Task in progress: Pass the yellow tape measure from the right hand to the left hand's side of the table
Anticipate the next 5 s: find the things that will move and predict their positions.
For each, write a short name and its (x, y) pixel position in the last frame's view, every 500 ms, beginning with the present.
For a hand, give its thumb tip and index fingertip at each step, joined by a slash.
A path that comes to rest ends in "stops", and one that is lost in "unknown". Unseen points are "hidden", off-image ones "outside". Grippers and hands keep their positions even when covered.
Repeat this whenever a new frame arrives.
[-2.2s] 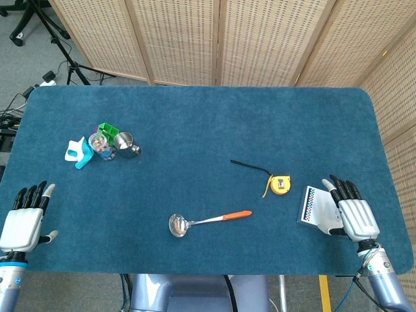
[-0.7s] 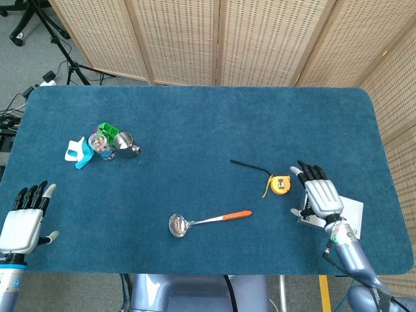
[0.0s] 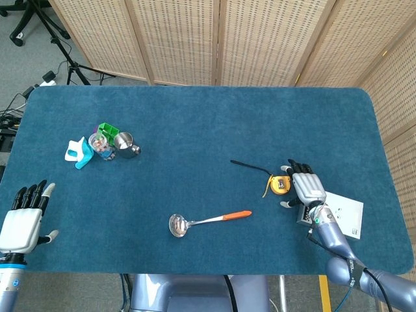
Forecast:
yellow tape measure: (280, 185) (280, 186) (280, 189) (282, 191) (269, 185) (245, 180) (217, 179) (197, 177) (184, 181) (175, 189) (174, 190)
left robot hand: (57, 231)/(55, 183) (58, 232)/(55, 184) (58, 233)/(55, 185) (58, 233)/(56, 185) (59, 233)/(56, 185) (58, 233)/(54, 184) (55, 232)/(51, 183) (53, 232)/(49, 183) stops
right robot hand: (281, 203)/(281, 168) (280, 204)/(280, 172) (278, 203)/(278, 177) (278, 201)/(281, 180) (265, 196)/(267, 173) (243, 192)/(242, 168) (215, 191)/(214, 167) (196, 189)/(195, 166) (184, 192)/(182, 167) (182, 195)/(176, 168) (213, 193)/(207, 162)

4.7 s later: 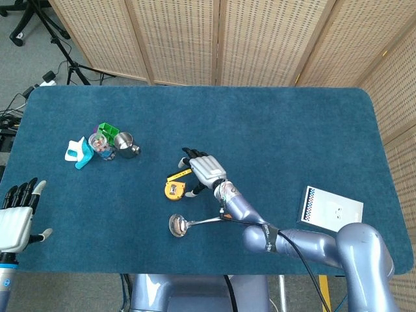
left robot hand: (51, 229)/(46, 181) (55, 231)/(49, 182) (64, 233)/(58, 185) (77, 226)/(73, 177) (100, 216)/(104, 168) (121, 209)/(128, 163) (140, 204)/(151, 160) (155, 204)/(169, 162) (161, 204)/(176, 167) (166, 204)/(180, 171) (168, 201)/(180, 172)
right robot hand: (185, 194)/(179, 166) (231, 192)/(225, 160) (292, 202)/(293, 164) (327, 208)/(337, 166) (335, 208)/(348, 165) (339, 207)/(355, 163) (343, 206)/(362, 162) (349, 204)/(371, 160) (354, 203)/(379, 158) (358, 202)/(385, 158) (360, 201)/(388, 158)

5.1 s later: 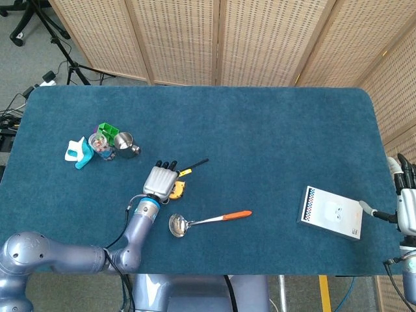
yellow tape measure: (174, 189) (171, 184) (154, 183) (122, 184) (100, 183) (89, 179) (85, 177) (87, 174) (90, 173) (92, 176) (94, 177)
left robot hand: (168, 201)/(179, 172) (162, 197)/(175, 167) (145, 198)/(157, 166) (114, 200)/(124, 166) (92, 199)/(100, 166) (82, 195)/(90, 164) (79, 193)/(85, 163) (81, 190)/(86, 160) (86, 189)/(90, 159) (87, 191)/(92, 160) (91, 192)/(96, 160)
right robot hand: (360, 201)/(388, 158) (360, 201)/(389, 158) (359, 202)/(387, 158) (356, 203)/(382, 159) (353, 204)/(377, 160) (351, 205)/(375, 160) (350, 205)/(374, 161) stops

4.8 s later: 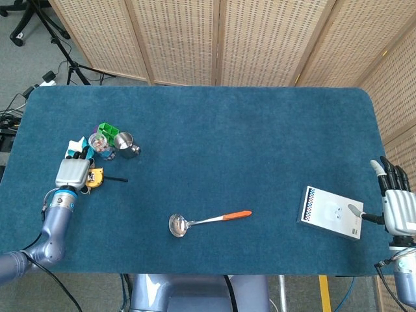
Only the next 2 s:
left robot hand: (88, 192)/(94, 161) (95, 190)/(100, 158) (100, 190)/(104, 152) (95, 193)/(93, 149) (85, 196)/(77, 153)

